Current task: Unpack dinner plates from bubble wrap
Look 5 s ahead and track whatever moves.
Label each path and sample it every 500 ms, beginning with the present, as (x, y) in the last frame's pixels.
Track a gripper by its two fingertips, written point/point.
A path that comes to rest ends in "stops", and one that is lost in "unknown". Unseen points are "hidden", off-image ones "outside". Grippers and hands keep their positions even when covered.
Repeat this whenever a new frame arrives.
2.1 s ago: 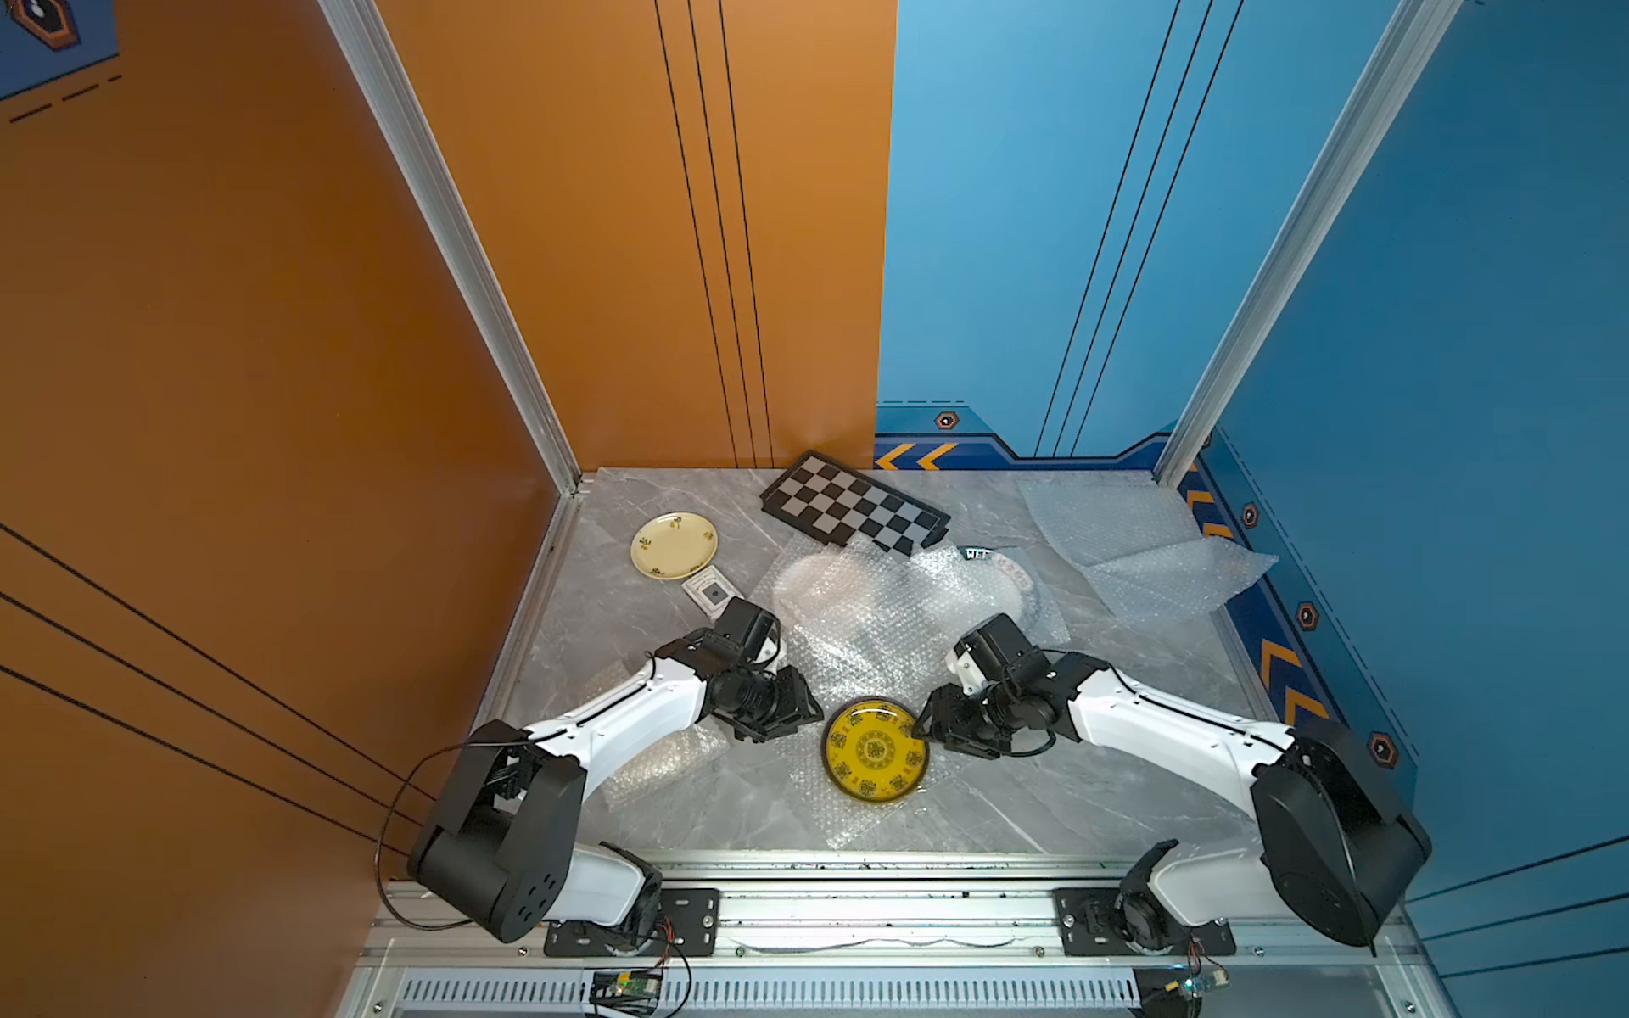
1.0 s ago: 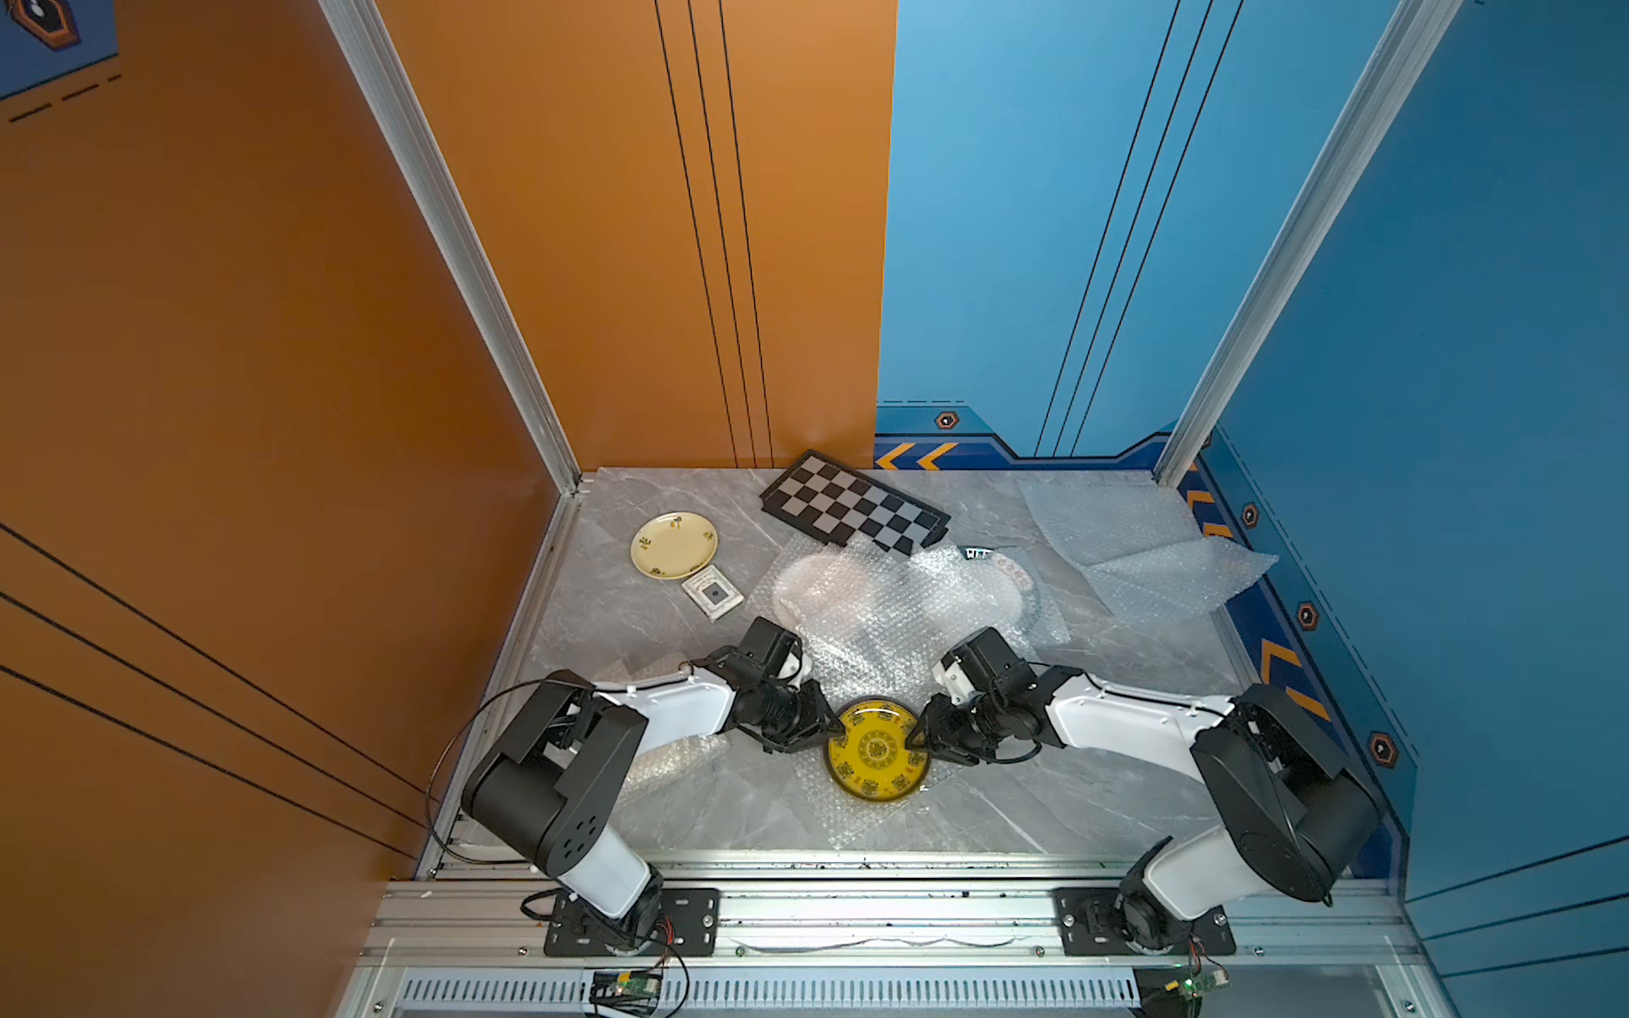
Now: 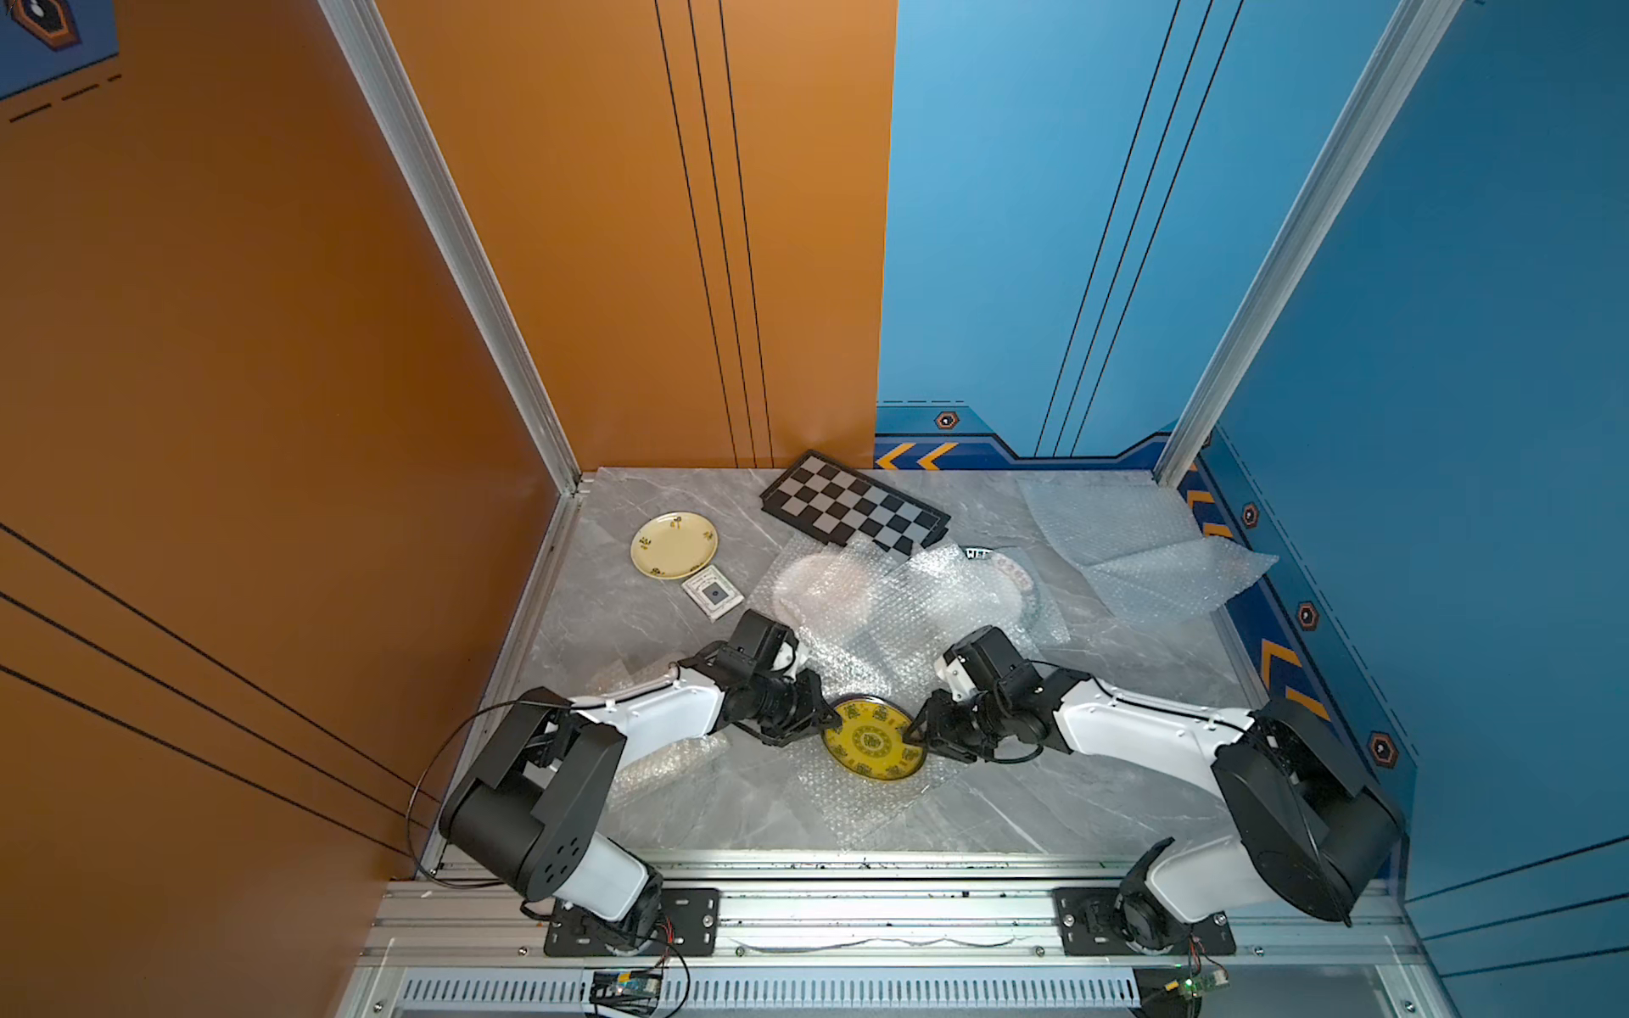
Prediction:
yellow patterned plate: (873, 738) (853, 716) (780, 672) (677, 613) (636, 624) stops
robot's left gripper: (837, 724)/(841, 722) (819, 699)/(822, 698) (755, 654)/(758, 652) (639, 621)/(641, 618) (597, 636)/(600, 633) (593, 637)/(595, 634) (591, 629)/(593, 626) (596, 619)/(598, 616) (597, 638)/(605, 627) (586, 657)/(607, 624) (582, 643)/(618, 598)
robot's right gripper: (904, 739)/(921, 747) (907, 726)/(925, 734) (920, 724)/(939, 733) (923, 720)/(943, 729) (931, 718)/(950, 728) (933, 715)/(953, 726) (931, 706)/(950, 717) (930, 702)/(949, 712) (931, 700)/(950, 711) (938, 700)/(966, 715) (1035, 684)/(1083, 720)

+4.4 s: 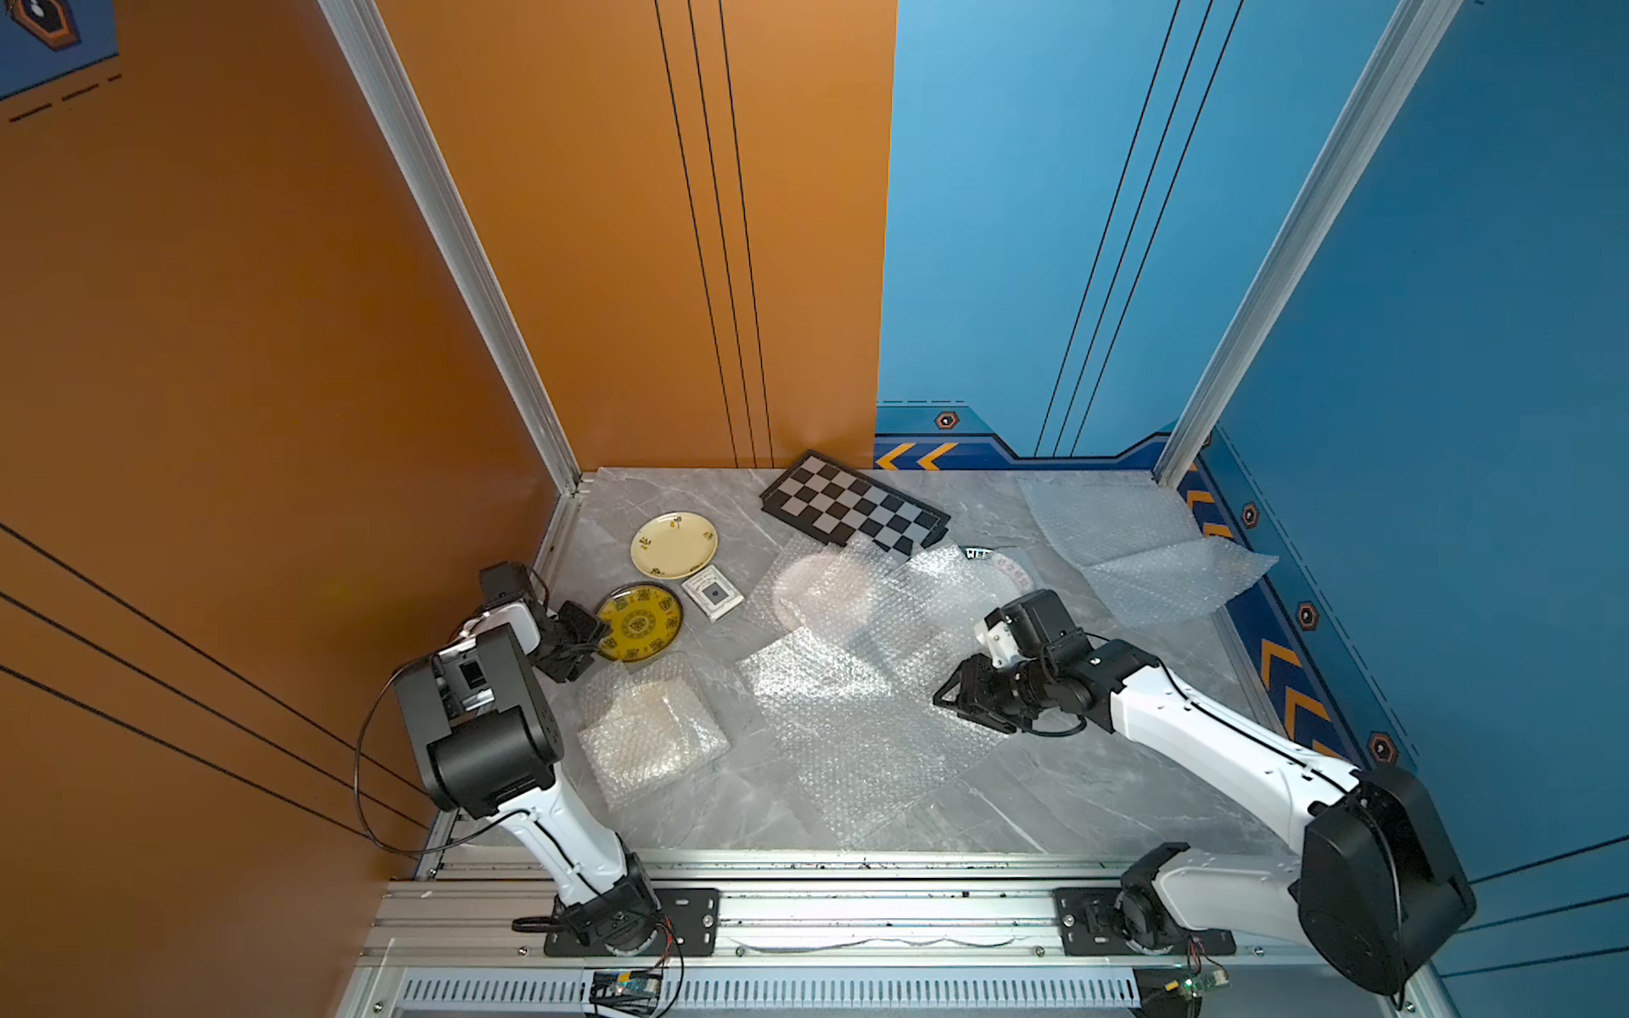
bubble wrap sheet: (886, 687) (886, 687) (886, 687) (888, 684) (898, 666) (909, 647) (976, 538) (1113, 431) (1108, 499) (1100, 526) (1100, 528)
robot's left gripper: (592, 657)/(609, 629) (573, 645)/(605, 601) (632, 625)/(677, 587) (674, 659)/(721, 623) (678, 662)/(726, 625) (681, 663)/(728, 626) (687, 666)/(734, 630) (710, 682)/(758, 648) stops
robot's right gripper: (935, 700)/(957, 712) (1021, 684)/(1063, 715) (1041, 667)/(1091, 706) (1014, 650)/(1053, 686) (997, 668)/(1009, 681) (1001, 626)/(1001, 626) (1063, 513)/(1063, 514) (1174, 408)/(1174, 409) (1182, 523)/(1182, 524) (1211, 517)/(1213, 555) (1224, 488)/(1239, 535)

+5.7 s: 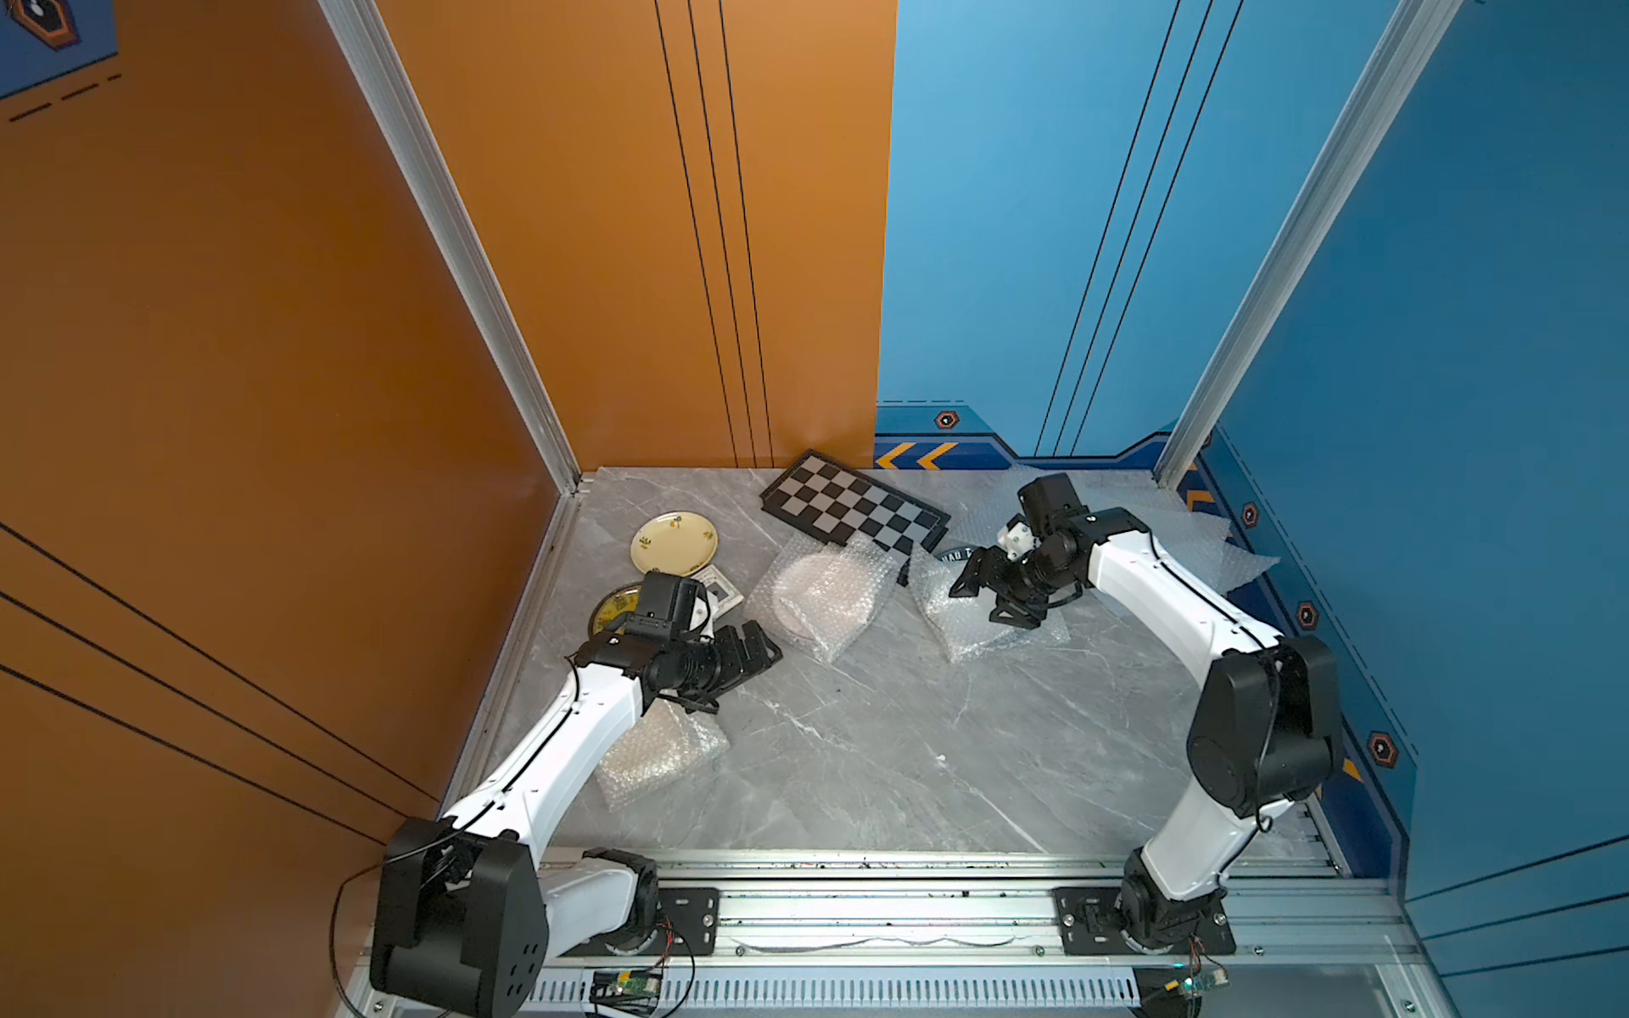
white plate with dark green rim: (980, 598) (980, 598) (980, 598) (978, 598) (974, 607) (955, 645) (935, 685) stops
bubble wrap sheet: (985, 603) (985, 603) (985, 603) (983, 603) (970, 609) (939, 651) (910, 699) (906, 705) (906, 705) (906, 705) (920, 702)
robot's left gripper: (731, 685)/(781, 656) (722, 696)/(772, 665) (720, 698)/(770, 666) (717, 697)/(767, 665) (719, 697)/(769, 665) (753, 686)/(806, 668) (728, 698)/(782, 676) (739, 700)/(791, 676) (778, 699)/(812, 680) (804, 693)/(818, 686) (823, 681)/(824, 681)
robot's right gripper: (952, 593)/(989, 616) (981, 615)/(1016, 634) (983, 625)/(1014, 643) (975, 618)/(991, 628) (977, 640)/(978, 641) (916, 718)/(917, 718) (824, 779)/(865, 780) (878, 667)/(915, 682) (915, 651)/(953, 670) (921, 650)/(959, 670) (936, 644)/(972, 665)

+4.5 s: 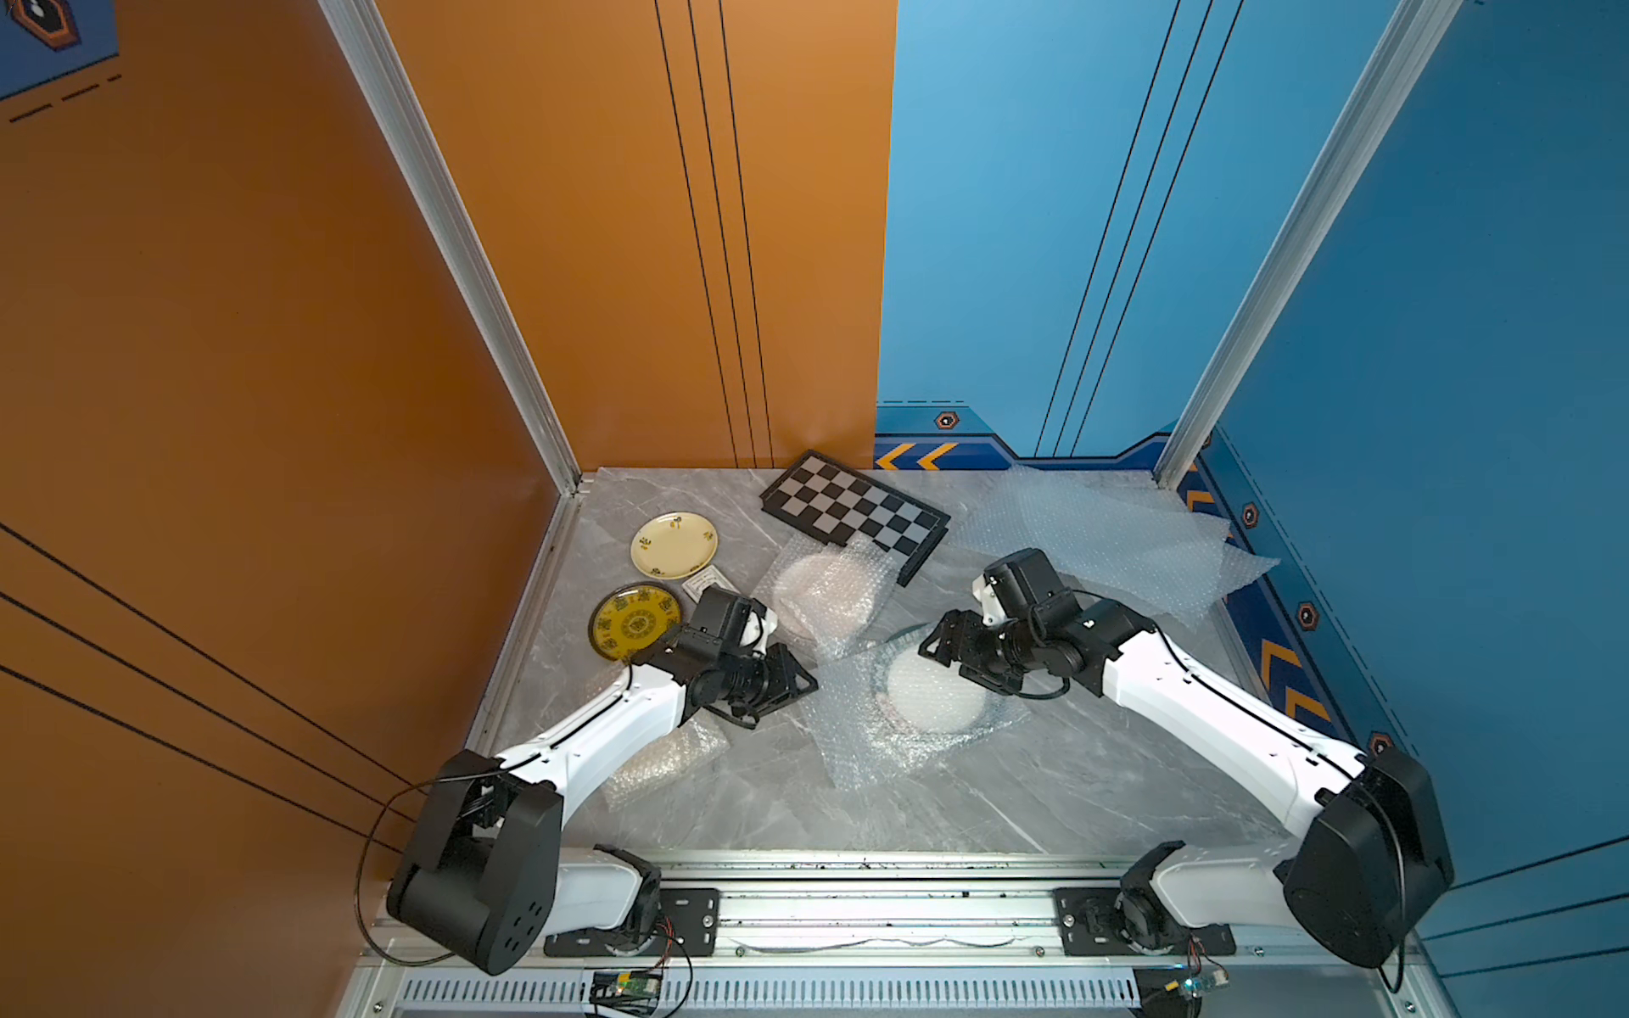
bubble wrap sheet: (906, 705) (920, 702) (934, 699) (946, 702) (952, 712) (946, 717) (942, 718) (942, 719) (942, 724) (940, 740) (934, 751)
robot's left gripper: (804, 693)/(818, 686) (823, 681)/(824, 681) (864, 677)/(865, 677) (890, 691)/(891, 691) (927, 744)/(928, 744) (961, 765)/(961, 765) (968, 768)/(968, 768) (972, 777)/(973, 778) (963, 766)/(975, 772) (854, 662)/(882, 657) (862, 696)/(890, 688)
robot's right gripper: (921, 650)/(959, 670) (936, 644)/(972, 665) (961, 640)/(997, 663) (984, 629)/(1019, 655) (962, 591)/(1000, 614) (937, 608)/(976, 633) (983, 622)/(1032, 651) (1024, 699)/(1074, 735) (1010, 723)/(1011, 724) (1023, 765)/(1024, 765) (1020, 783)/(1021, 784)

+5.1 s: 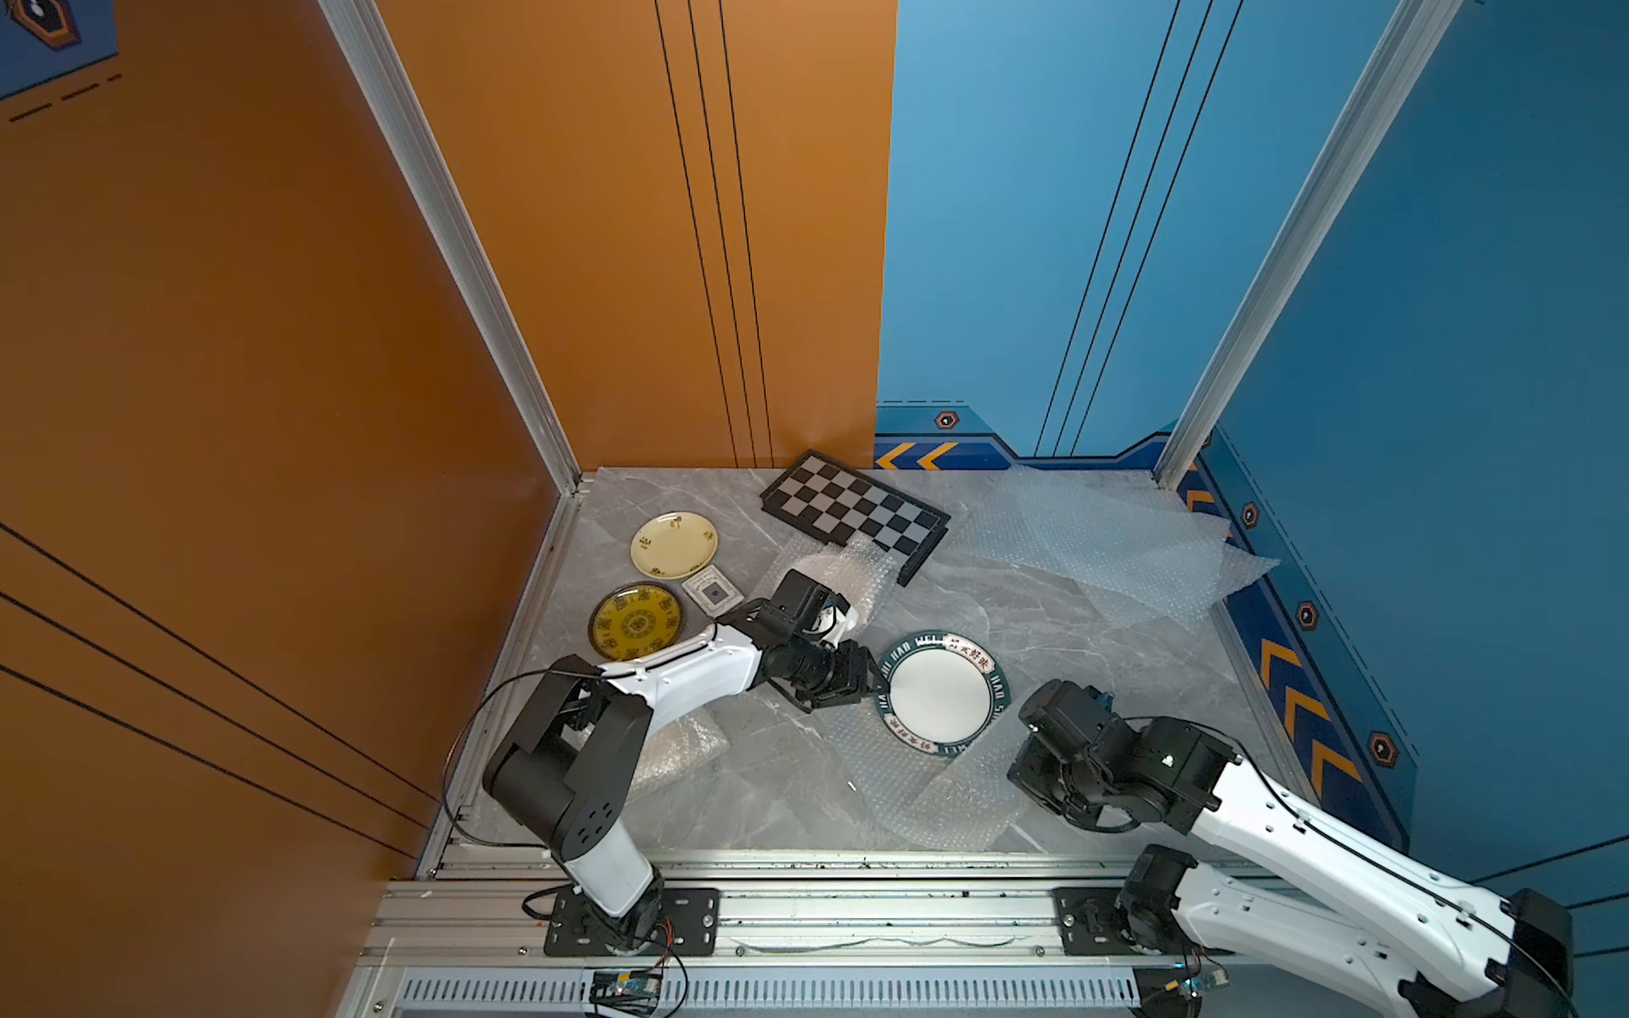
white plate with dark green rim: (939, 692) (941, 692) (950, 690) (938, 659) (905, 601) (856, 556) (789, 545) (724, 538) (666, 528) (621, 513) (597, 504)
bubble wrap sheet: (934, 751) (940, 751) (946, 749) (943, 728) (964, 721) (982, 718) stops
robot's left gripper: (863, 698)/(890, 690) (877, 709)/(902, 701) (889, 706)/(894, 704) (887, 681)/(889, 680) (866, 615)/(868, 614) (810, 584)/(811, 582) (749, 592)/(750, 590) (693, 587)/(694, 585) (627, 557)/(628, 555) (589, 541)/(589, 538) (584, 545)/(584, 542)
robot's right gripper: (1020, 781)/(1021, 781) (1026, 776)/(1027, 777) (1029, 773)/(1030, 774) (1017, 713)/(1017, 713) (1048, 706)/(1049, 707) (1066, 721)/(1105, 747) (1082, 699)/(1116, 725) (1100, 632)/(1142, 666) (1049, 635)/(1095, 664) (1016, 635)/(1062, 663) (985, 638)/(1032, 663)

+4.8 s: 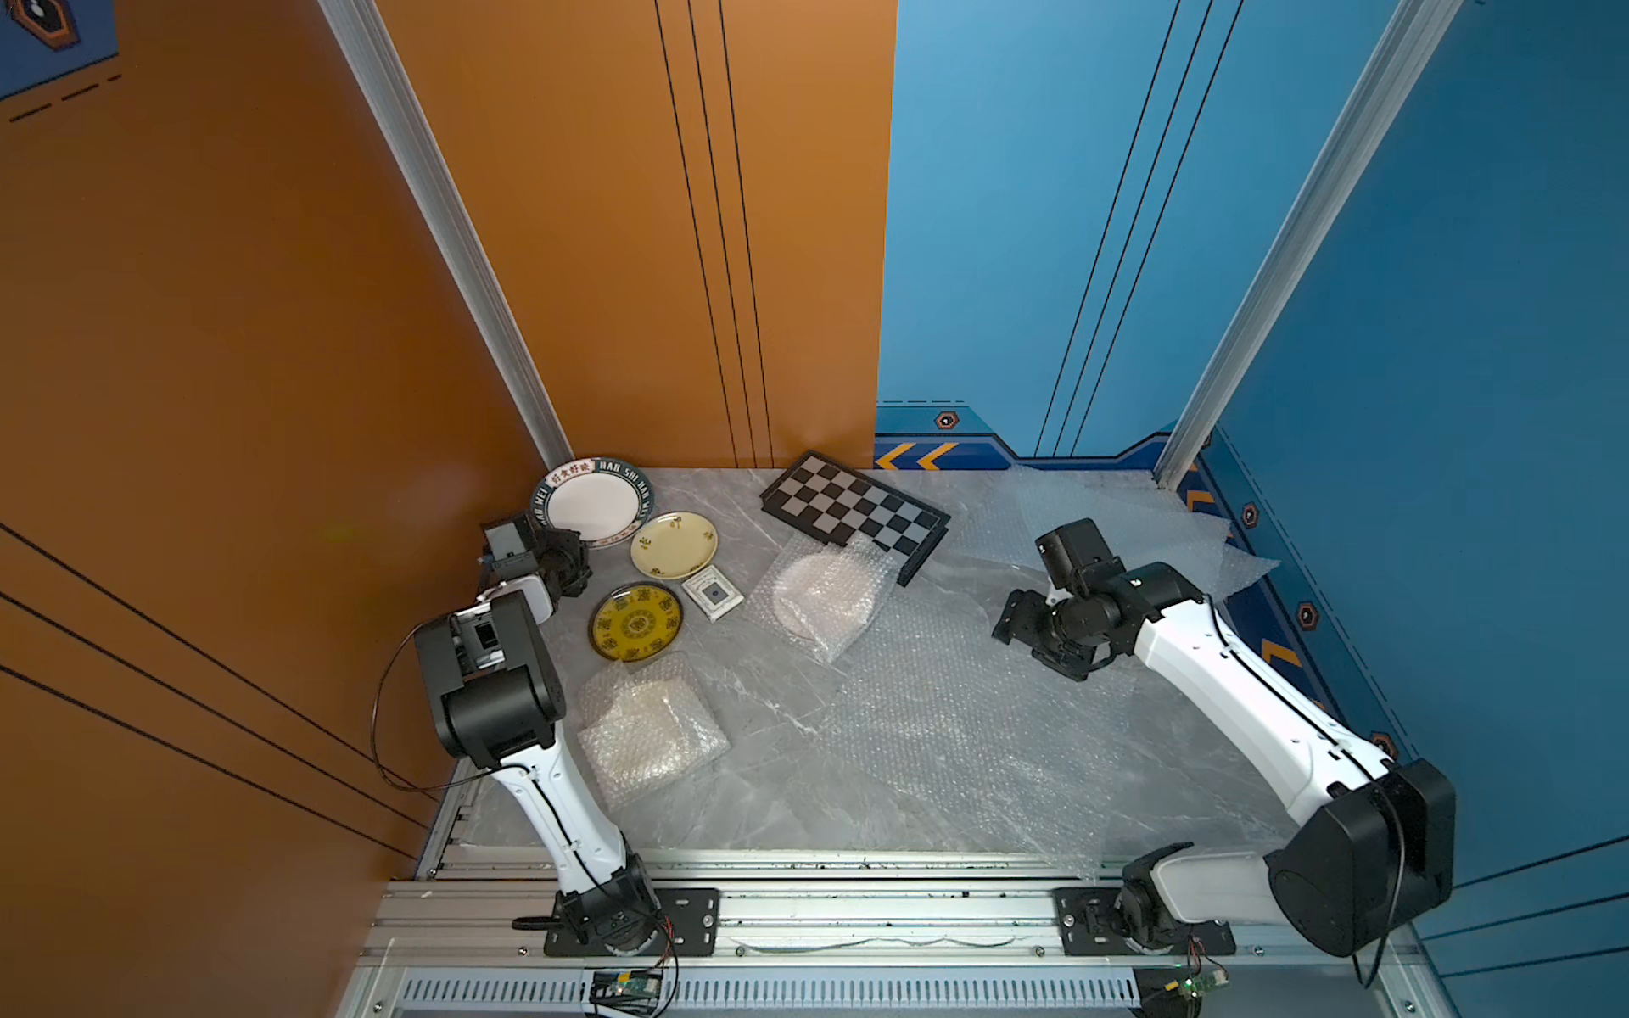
white plate with dark green rim: (593, 504) (602, 505) (612, 506) (643, 502) (663, 504) (639, 507) stops
robot's left gripper: (585, 544)/(585, 541) (587, 552)/(587, 550) (602, 545)/(602, 542) (637, 535)/(637, 533) (656, 540)/(656, 538) (628, 542)/(627, 540) (634, 551)/(634, 542) (631, 563)/(633, 526) (622, 567)/(629, 521) (647, 610)/(661, 559) (665, 626)/(682, 574)
robot's right gripper: (995, 634)/(1041, 659) (981, 631)/(1027, 656) (974, 627)/(1020, 652) (962, 627)/(1009, 651) (951, 628)/(999, 651) (946, 630)/(994, 653) (945, 631)/(994, 654) (1003, 651)/(1061, 690) (1072, 738)/(1132, 788) (1052, 753)/(1103, 795) (1055, 758)/(1074, 773)

